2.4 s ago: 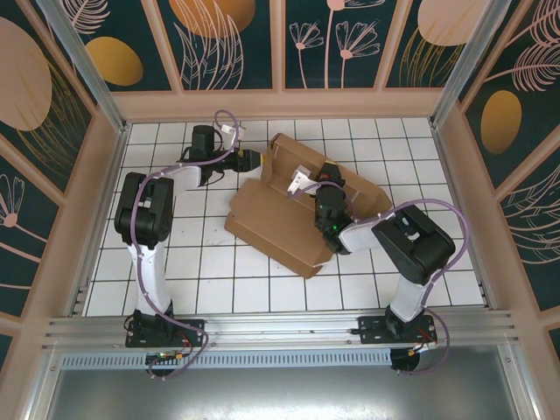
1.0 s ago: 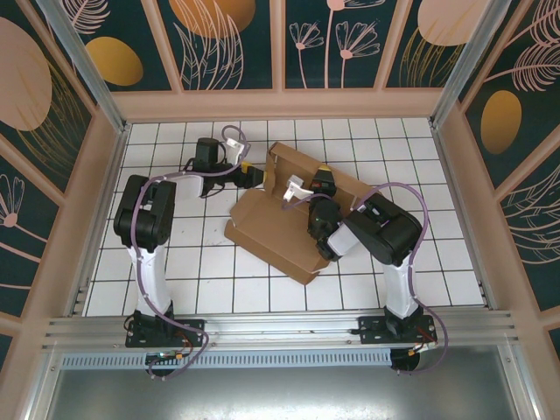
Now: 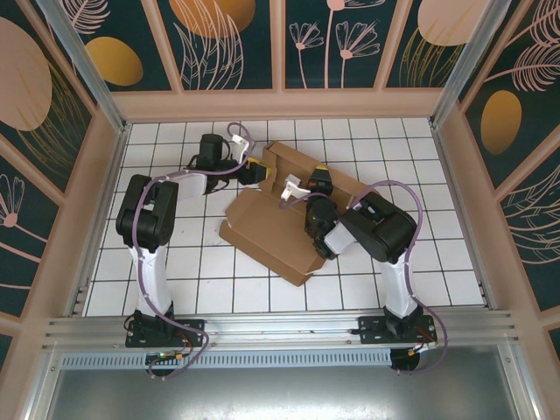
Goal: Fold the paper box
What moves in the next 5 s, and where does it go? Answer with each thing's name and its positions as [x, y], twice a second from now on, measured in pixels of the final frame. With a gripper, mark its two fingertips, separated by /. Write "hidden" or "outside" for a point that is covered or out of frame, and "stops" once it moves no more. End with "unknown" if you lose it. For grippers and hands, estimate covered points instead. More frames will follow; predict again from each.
brown cardboard box: [296, 212] [295, 213] [294, 212] [294, 211] [292, 210] [286, 212] [282, 216] [285, 225] [288, 228] [284, 228] [280, 228]
robot's left gripper: [262, 165]/[269, 170] [263, 167]/[270, 172] [262, 169]/[270, 174] [262, 168]/[269, 172] [261, 167]/[265, 169] [262, 167]/[264, 168] [263, 167]/[265, 169] [263, 177]/[266, 179] [262, 180]/[266, 182] stops
robot's right gripper: [322, 166]/[322, 166] [318, 166]/[318, 166] [317, 165]/[317, 165] [315, 165]/[315, 165] [313, 164]/[313, 164] [303, 173]/[308, 162] [284, 170]/[300, 157] [297, 136]/[313, 135] [279, 158]/[290, 161] [273, 160]/[284, 160] [272, 160]/[283, 159]

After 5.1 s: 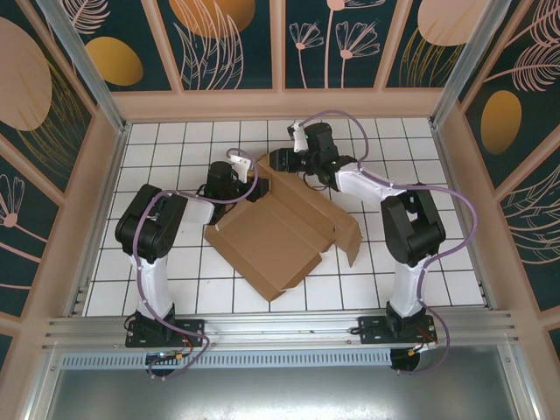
brown cardboard box: [279, 228] [282, 229] [275, 232] [274, 233] [274, 233] [277, 233] [279, 234] [282, 233] [284, 232] [287, 224] [289, 209]
robot's left gripper: [261, 178]/[269, 181] [264, 179]/[264, 180] [259, 178]/[267, 181] [257, 177]/[267, 181] [265, 173]/[270, 176] [268, 175]/[271, 177] [262, 181]/[272, 186] [263, 183]/[267, 185] [265, 183]/[266, 184] [262, 180]/[262, 180] [257, 169]/[257, 170]
robot's right gripper: [270, 160]/[282, 159] [270, 162]/[282, 160] [267, 167]/[278, 165] [270, 167]/[281, 166] [271, 167]/[282, 166] [272, 166]/[282, 166] [272, 169]/[282, 169] [272, 170]/[282, 170] [272, 170]/[282, 170] [290, 164]/[304, 165] [350, 143]/[367, 147]

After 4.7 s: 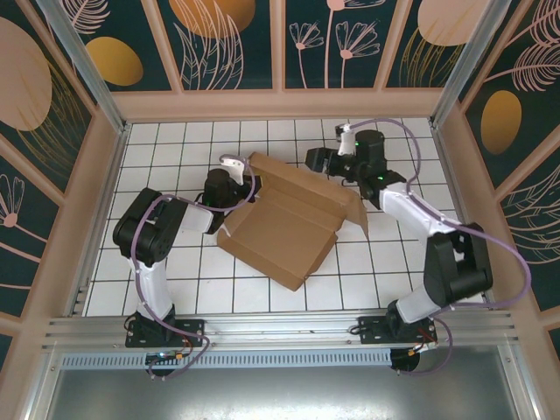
brown cardboard box: [289, 219] [289, 203] [289, 187] [289, 174] [289, 174] [288, 173] [291, 176] [290, 175] [289, 167] [283, 160] [281, 161]
robot's left gripper: [259, 176]/[259, 176] [253, 160]/[253, 160] [255, 153]/[255, 152] [255, 151]/[255, 151] [254, 152]/[255, 152] [255, 154]/[255, 154] [253, 154]/[254, 154] [254, 156]/[254, 156] [246, 149]/[247, 149] [235, 140]/[236, 139] [229, 139]/[229, 139]
robot's right gripper: [306, 155]/[321, 157] [387, 148]/[401, 157] [360, 166]/[369, 173] [330, 161]/[335, 165] [338, 155]/[342, 158] [332, 155]/[337, 160] [333, 159]/[333, 159] [334, 162]/[336, 163] [352, 128]/[371, 130] [301, 99]/[321, 98] [294, 106]/[310, 109]

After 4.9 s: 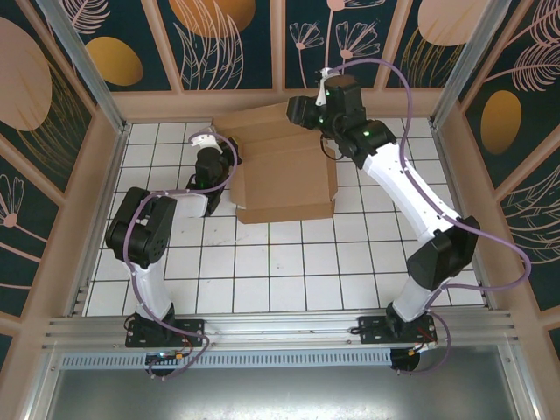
brown cardboard box: [281, 161] [280, 163] [280, 163] [281, 163] [285, 165] [284, 167] [284, 168] [281, 174] [283, 177] [285, 171] [287, 162]
robot's left gripper: [229, 139]/[229, 139] [229, 140]/[229, 140] [229, 141]/[230, 141] [229, 142]/[229, 141] [235, 138]/[236, 138] [242, 141]/[243, 140] [242, 140]/[242, 140] [240, 144]/[240, 144] [245, 144]/[246, 144] [247, 141]/[247, 141] [244, 139]/[244, 138]
robot's right gripper: [292, 105]/[310, 107] [300, 108]/[312, 111] [307, 111]/[307, 111] [300, 111]/[317, 115] [365, 115]/[382, 120] [348, 127]/[357, 129] [319, 136]/[329, 133] [314, 141]/[328, 133] [319, 152]/[336, 141] [318, 175]/[336, 166] [331, 173]/[348, 172]

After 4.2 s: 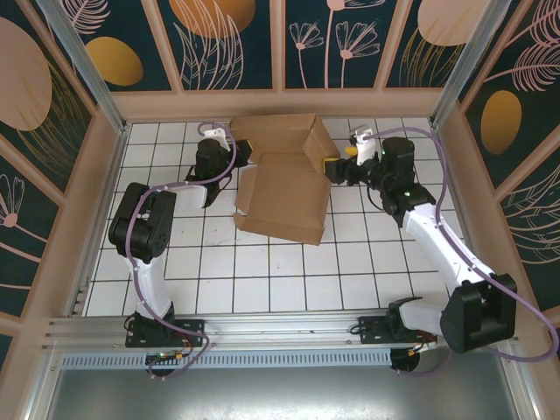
brown cardboard box: [284, 177] [286, 167] [287, 158] [288, 151] [287, 151] [286, 151] [288, 157] [289, 161] [289, 165] stops
robot's left gripper: [248, 143]/[248, 143] [245, 138]/[245, 138] [244, 139]/[244, 138] [245, 131]/[245, 131] [247, 125]/[247, 125] [247, 130]/[247, 130] [247, 133]/[247, 133] [251, 134]/[251, 134] stops
robot's right gripper: [326, 160]/[345, 150] [318, 182]/[337, 175] [336, 169]/[346, 170] [340, 168]/[340, 168] [331, 166]/[331, 166] [332, 159]/[341, 158] [345, 144]/[365, 139] [337, 123]/[354, 117] [309, 134]/[326, 125] [321, 135]/[342, 122] [311, 142]/[326, 132]

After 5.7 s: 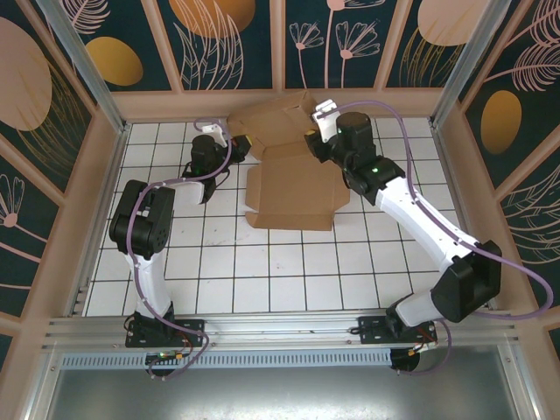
brown cardboard box: [289, 162] [289, 162] [285, 160] [288, 159] [290, 158] [289, 160] [288, 162] [286, 164] [278, 172] [265, 188] [252, 204]
robot's left gripper: [248, 139]/[249, 139] [247, 143]/[247, 143] [244, 143]/[244, 142] [243, 143]/[243, 143] [244, 145]/[244, 145] [244, 146]/[244, 145] [245, 146]/[245, 146] [245, 146]/[245, 146] [243, 147]/[243, 147] [234, 147]/[235, 147] [217, 174]/[218, 174]
robot's right gripper: [311, 132]/[325, 125] [311, 129]/[321, 123] [315, 123]/[320, 120] [314, 118]/[319, 116] [313, 116]/[321, 112] [319, 115]/[319, 115] [321, 116]/[321, 116] [294, 132]/[321, 120] [311, 124]/[343, 115] [326, 126]/[355, 121] [325, 136]/[352, 132]

